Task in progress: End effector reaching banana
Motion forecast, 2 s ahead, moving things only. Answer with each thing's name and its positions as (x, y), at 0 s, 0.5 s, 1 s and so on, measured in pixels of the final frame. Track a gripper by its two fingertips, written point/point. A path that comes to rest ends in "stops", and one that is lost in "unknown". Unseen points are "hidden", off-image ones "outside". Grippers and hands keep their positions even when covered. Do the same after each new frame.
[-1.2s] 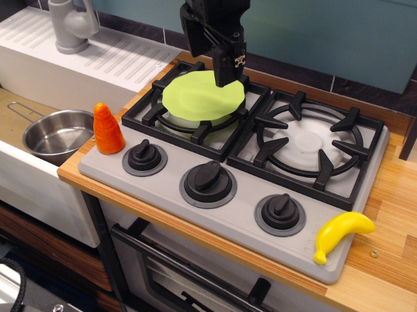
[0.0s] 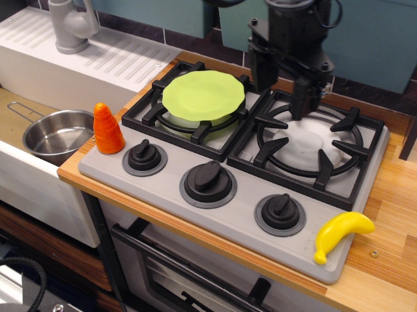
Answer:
black robot gripper: (259, 92)/(297, 120) (293, 110)/(337, 141) (325, 138)/(370, 172) (347, 163)/(387, 200) (349, 183)/(384, 223)

